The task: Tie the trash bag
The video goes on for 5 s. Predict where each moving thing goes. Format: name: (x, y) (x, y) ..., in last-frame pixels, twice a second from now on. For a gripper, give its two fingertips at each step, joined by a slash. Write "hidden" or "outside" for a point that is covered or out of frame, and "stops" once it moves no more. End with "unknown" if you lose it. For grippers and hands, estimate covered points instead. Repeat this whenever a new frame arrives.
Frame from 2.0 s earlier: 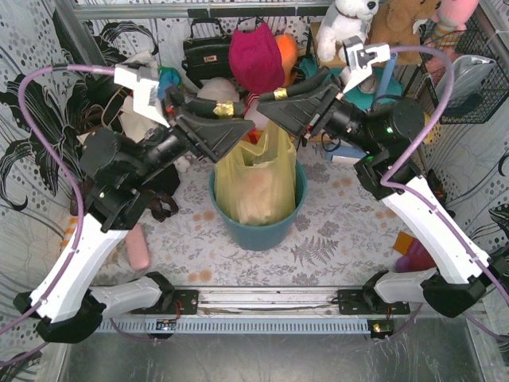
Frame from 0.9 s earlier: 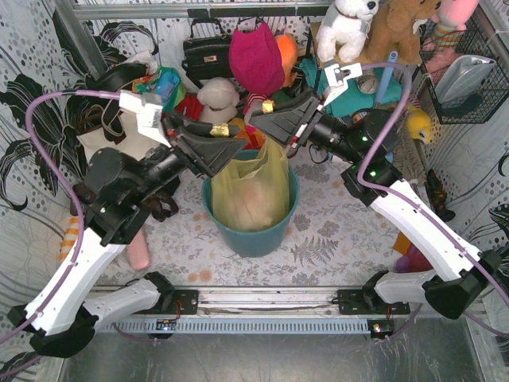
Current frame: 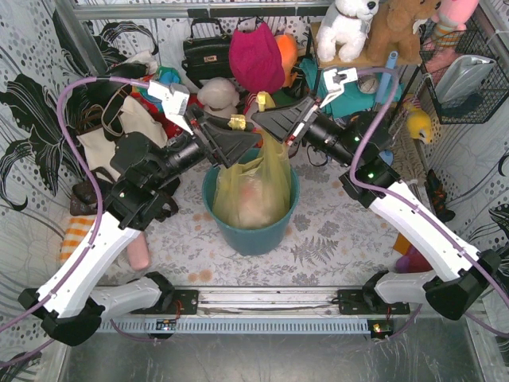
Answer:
yellow trash bag: (254, 183) (259, 170) (262, 172) stops
teal trash bin: (251, 201) (258, 194) (263, 194) stops
robot's left gripper: (251, 123)/(260, 133) (240, 93)/(250, 105) (235, 114)/(251, 128) (218, 131)/(231, 154) (263, 155)/(269, 175) (281, 184)/(293, 211) (301, 167)/(322, 189) (302, 147)/(326, 166) (296, 140)/(322, 157) (285, 117)/(312, 133) (293, 108)/(311, 127)
robot's right gripper: (255, 113)/(258, 110) (276, 71)/(280, 67) (264, 107)/(276, 102) (296, 109)/(311, 103) (299, 104)/(314, 101) (300, 95)/(314, 93) (300, 90)/(308, 89) (299, 89)/(307, 87) (304, 88)/(304, 88) (307, 96)/(307, 96) (300, 111)/(300, 111)

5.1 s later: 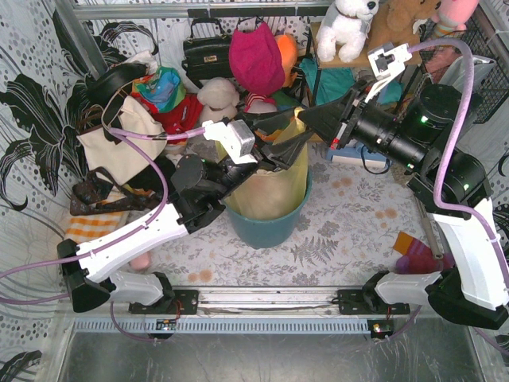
yellow trash bag: (263, 172) (263, 172) (263, 172) (263, 172) (263, 174) (262, 179) (261, 185) stops
robot's left gripper: (294, 107)/(311, 126) (297, 107)/(308, 122) (296, 104)/(306, 120) (306, 114)/(307, 116) (306, 121)/(306, 121) (304, 143)/(304, 143) (303, 163)/(303, 163) (307, 176)/(307, 176) (309, 184)/(309, 184) stops
robot's right gripper: (301, 112)/(301, 112) (301, 113)/(301, 113) (302, 115)/(302, 115) (301, 115)/(301, 115) (301, 110)/(306, 107) (279, 95)/(285, 91) (242, 115)/(248, 102) (227, 135)/(229, 115) (218, 130)/(219, 117) (216, 117)/(218, 111) (215, 112)/(215, 112)

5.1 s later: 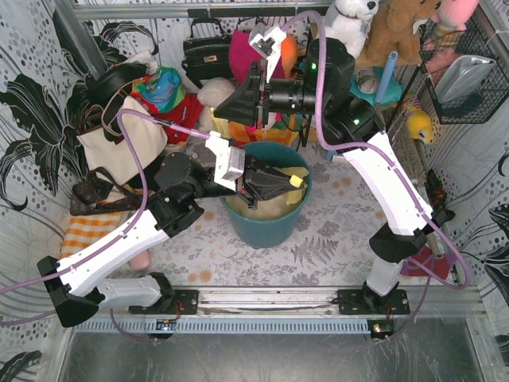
robot's left gripper: (304, 181)/(304, 181) (290, 167)/(290, 167) (278, 153)/(278, 153) (274, 147)/(274, 147) (274, 146)/(274, 146) (274, 144)/(274, 144) (274, 144)/(274, 144) (274, 144)/(274, 144) (273, 145)/(273, 145) (275, 149)/(275, 149) (268, 145)/(273, 153)
robot's right gripper: (216, 110)/(216, 110) (241, 98)/(241, 98) (280, 128)/(280, 128) (283, 166)/(283, 166) (282, 174)/(282, 174) (279, 183)/(279, 183) (267, 192)/(267, 192) (254, 176)/(254, 176) (260, 158)/(260, 158) (264, 148)/(264, 148) (272, 140)/(272, 140)

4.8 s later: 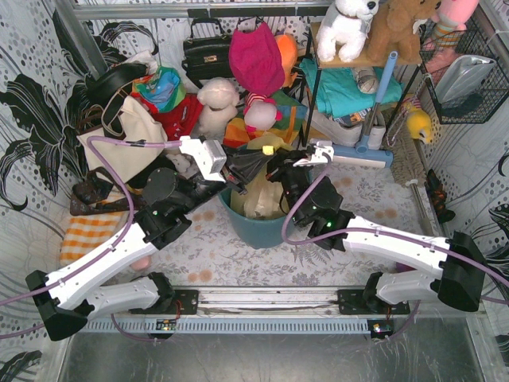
robot's left gripper: (274, 150)/(274, 150) (232, 129)/(247, 143) (229, 122)/(244, 132) (249, 139)/(258, 151) (253, 150)/(253, 150) (246, 163)/(246, 163) (248, 179)/(248, 179) (233, 153)/(240, 164) (239, 138)/(251, 156) (248, 154)/(248, 155) (245, 168)/(245, 168)
robot's right gripper: (271, 143)/(271, 143) (274, 138)/(274, 138) (274, 139)/(274, 139) (273, 140)/(273, 140) (270, 142)/(270, 142) (266, 140)/(266, 140) (268, 137)/(268, 137) (264, 142)/(264, 142) (265, 142)/(265, 142) (265, 143)/(265, 143) (254, 146)/(254, 146)

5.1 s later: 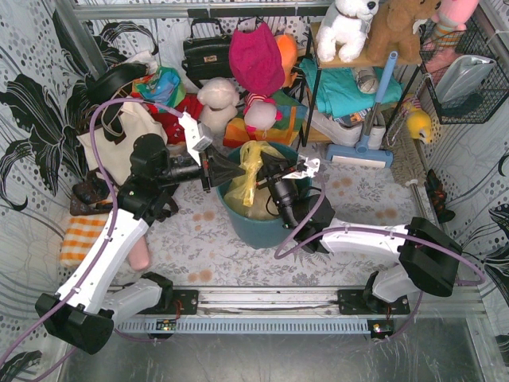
yellow trash bag: (258, 182) (255, 181) (251, 181) (249, 182) (247, 182) (247, 182) (245, 181) stops
robot's left gripper: (245, 169)/(245, 169) (244, 169)/(244, 170) (245, 178)/(245, 178) (223, 158)/(231, 171) (230, 163)/(232, 165) (237, 185)/(238, 188) (215, 167)/(223, 179) (213, 148)/(221, 155) (209, 145)/(216, 149) (211, 149)/(217, 150) (215, 151)/(220, 152)
robot's right gripper: (251, 146)/(251, 146) (242, 147)/(242, 147) (234, 149)/(234, 149) (230, 159)/(230, 159) (229, 158)/(229, 158) (221, 155)/(221, 155) (218, 155)/(218, 155) (220, 153)/(220, 153) (217, 156)/(217, 156) stops

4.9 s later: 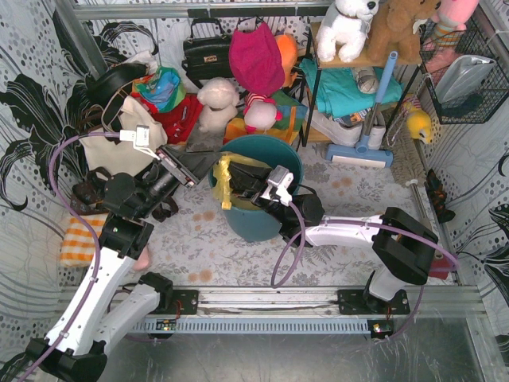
robot's left gripper: (214, 151)/(220, 152) (216, 152)/(218, 152) (216, 152)/(216, 152) (218, 143)/(218, 143) (226, 144)/(226, 144) (228, 146)/(228, 146) (223, 141)/(229, 153) (220, 143)/(230, 155) (226, 144)/(233, 156) (233, 137)/(238, 147) (238, 138)/(238, 138)
robot's right gripper: (217, 157)/(217, 157) (216, 157)/(216, 157) (216, 158)/(217, 157) (240, 168)/(243, 163) (233, 160)/(243, 146) (223, 160)/(233, 147) (230, 150)/(230, 150) stops

